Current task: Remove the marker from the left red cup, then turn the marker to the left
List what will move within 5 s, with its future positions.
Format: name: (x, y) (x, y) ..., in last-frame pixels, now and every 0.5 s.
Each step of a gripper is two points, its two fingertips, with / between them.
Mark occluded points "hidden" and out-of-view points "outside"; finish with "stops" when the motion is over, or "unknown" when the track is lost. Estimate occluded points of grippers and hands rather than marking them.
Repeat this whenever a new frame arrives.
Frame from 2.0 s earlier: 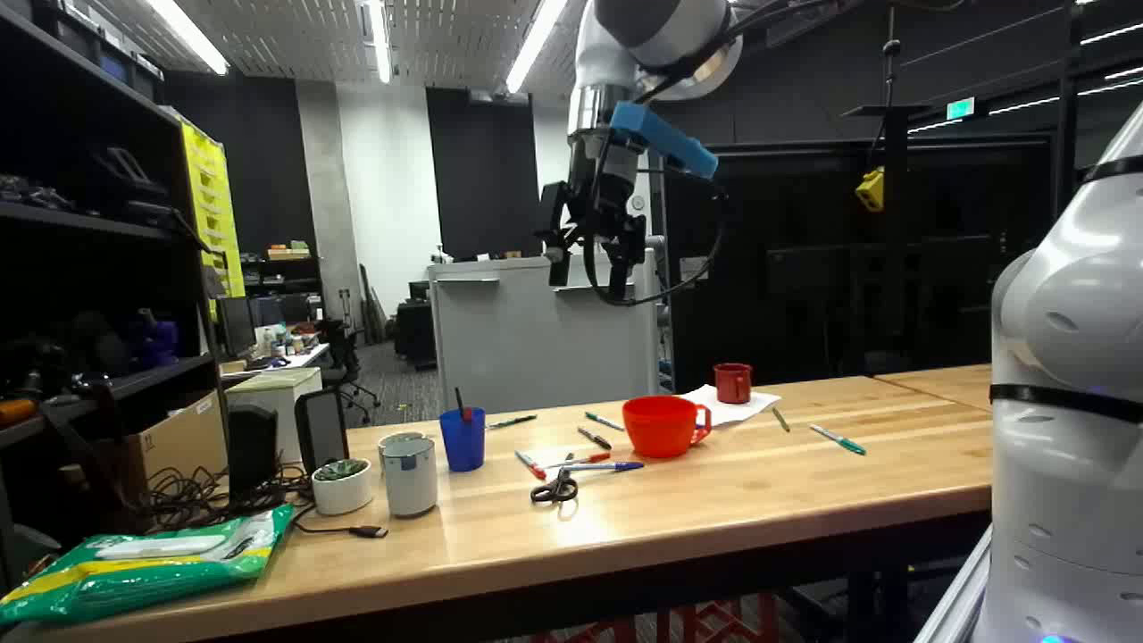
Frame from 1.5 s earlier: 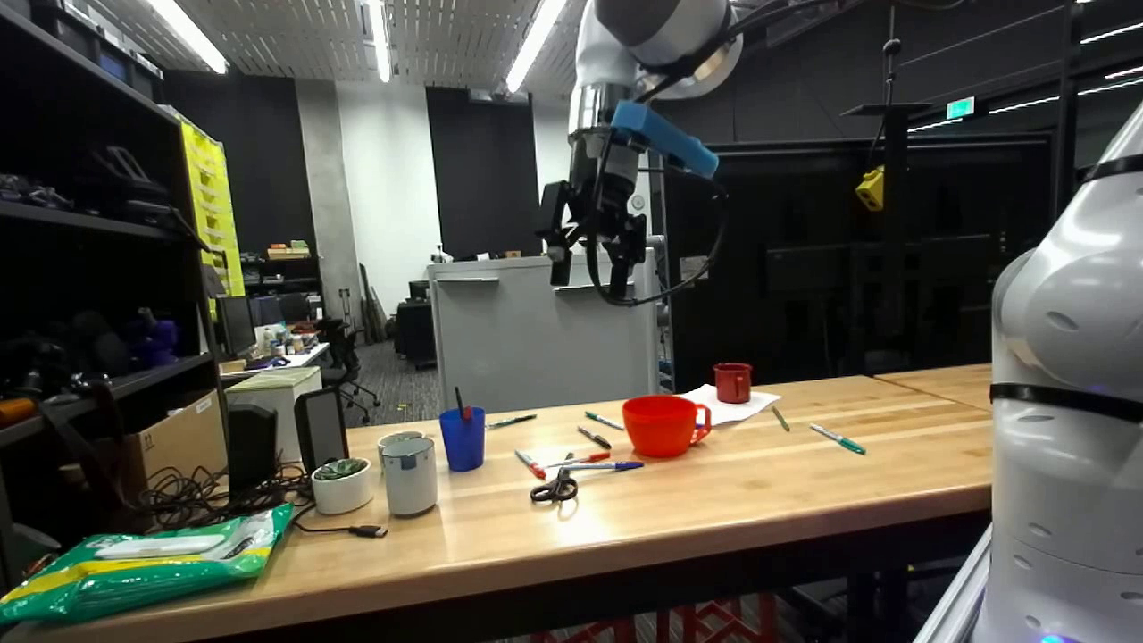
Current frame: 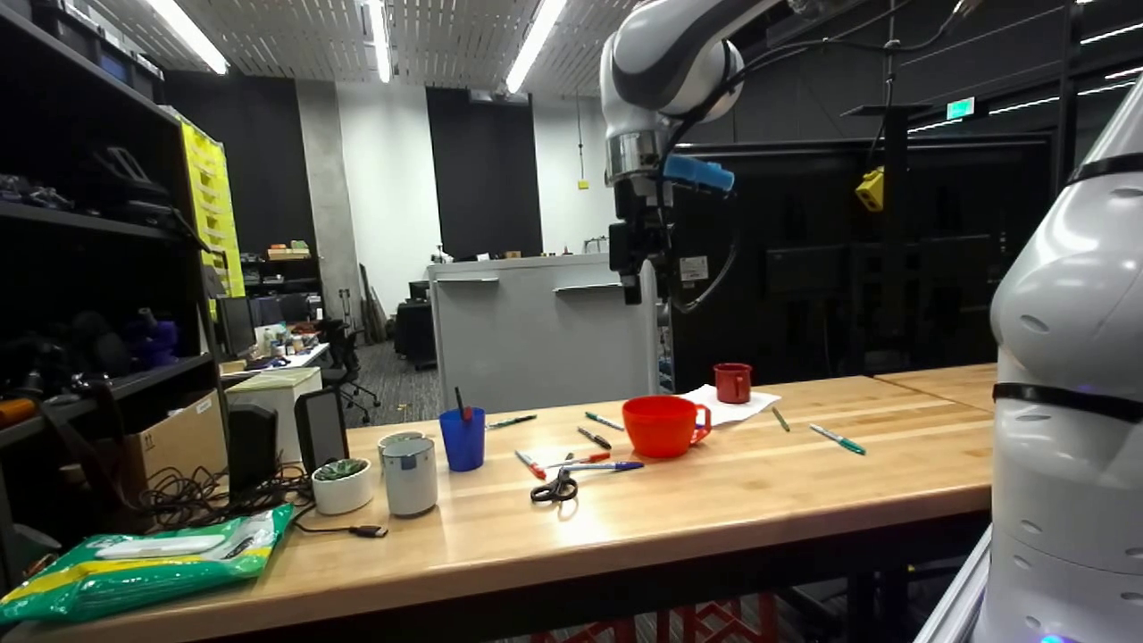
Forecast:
gripper: (662, 302)/(633, 309) (664, 314)/(645, 319) (672, 330)/(652, 336) (670, 331)/(650, 338) (656, 371)/(644, 380) (655, 392)/(648, 402) (657, 398)/(651, 406) (660, 410)/(654, 417) (659, 420)/(653, 427) (653, 424)/(647, 431) (652, 441)/(649, 445)

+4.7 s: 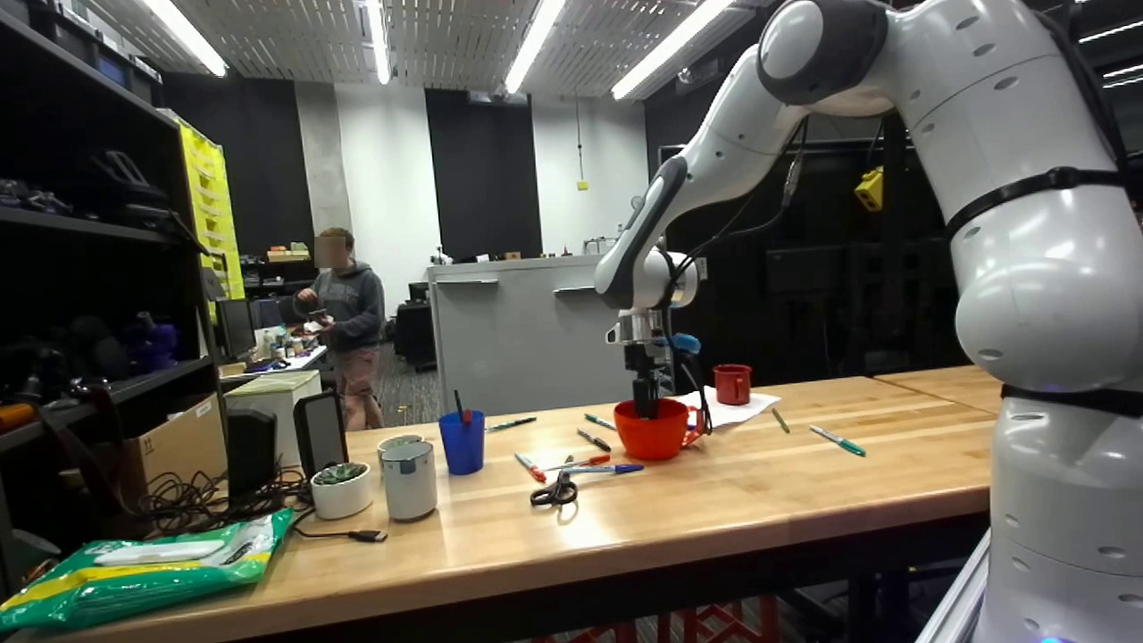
green-capped marker: hidden hidden hidden (637, 381) (663, 377) (696, 378) (728, 380) (754, 407) (780, 427) (804, 445) (800, 455)
gripper: (652, 432)/(647, 438) (651, 442)/(650, 444) (646, 428)/(645, 430) (639, 390)/(638, 392) (660, 367)/(657, 368) (707, 358)/(702, 358) (737, 386)/(731, 385) (756, 417)/(749, 416) (791, 444)/(782, 444) (809, 452)/(799, 453) (809, 450)/(786, 452)

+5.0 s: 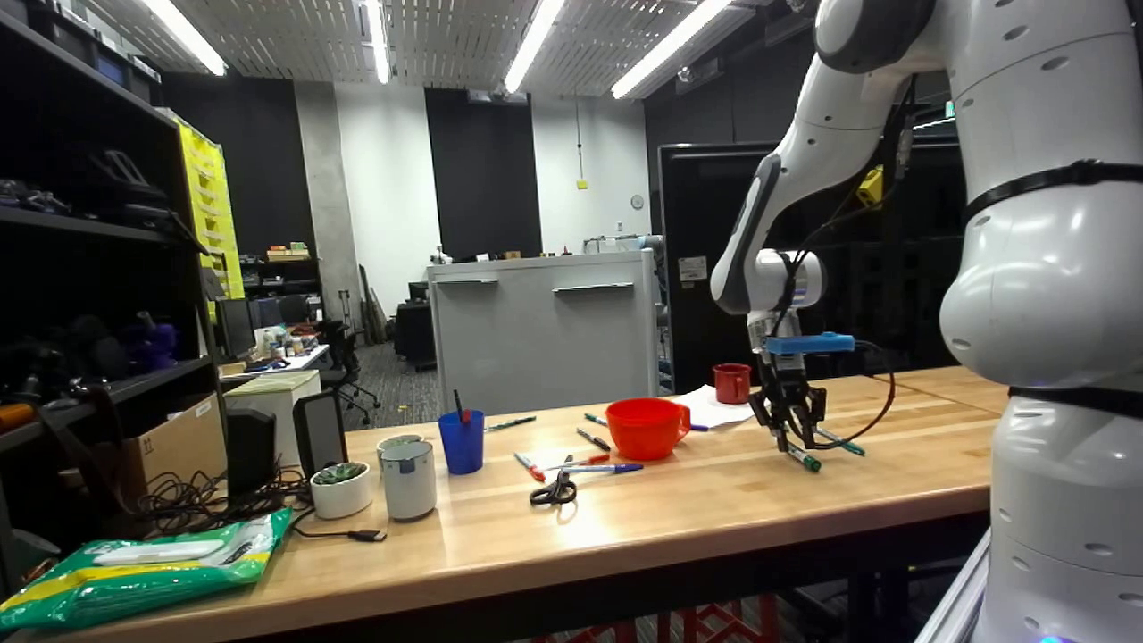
green-capped marker: (800, 455) (813, 454) (836, 448) (846, 448) stops
gripper: (809, 450)/(786, 452) (807, 430)/(766, 438) (785, 388)/(749, 400) (761, 364)/(727, 376) (735, 348)/(702, 360) (727, 351)/(690, 360) (776, 372)/(733, 377) (856, 396)/(802, 397) (865, 399)/(810, 399) (863, 411)/(815, 412) (851, 429)/(835, 430)

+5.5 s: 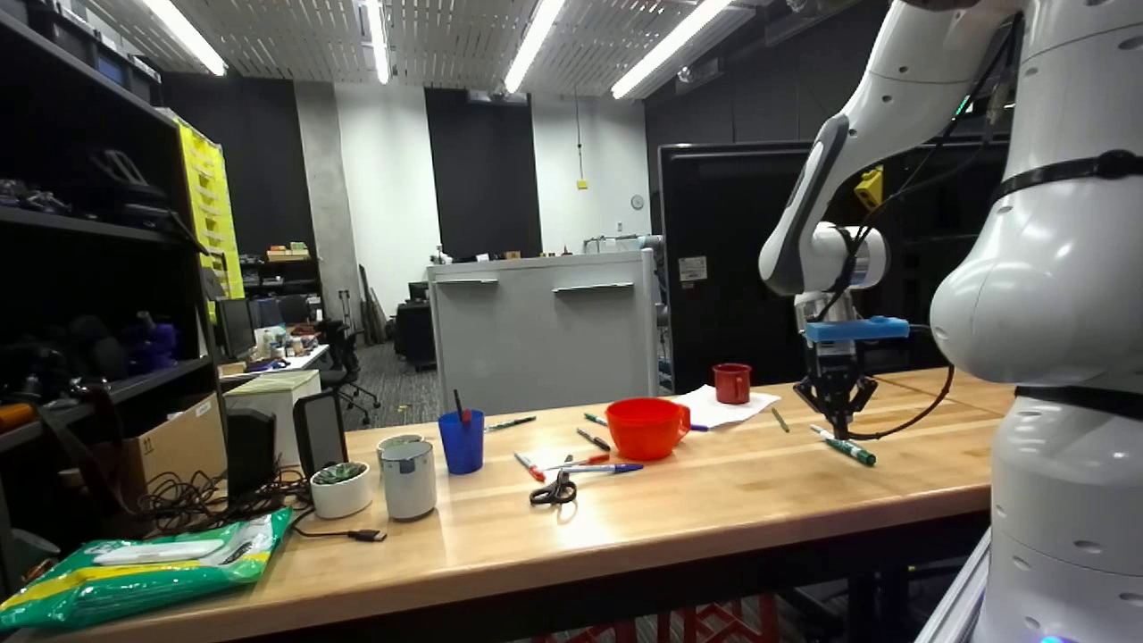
gripper: (842, 441)/(842, 441) (842, 455)/(841, 455) (849, 465)/(849, 465) (855, 463)/(854, 463) (868, 460)/(867, 460) (882, 456)/(881, 456) (884, 449)/(883, 449) (878, 440)/(878, 440) (861, 415)/(860, 415) (816, 363)/(814, 363) (737, 346)/(713, 350)

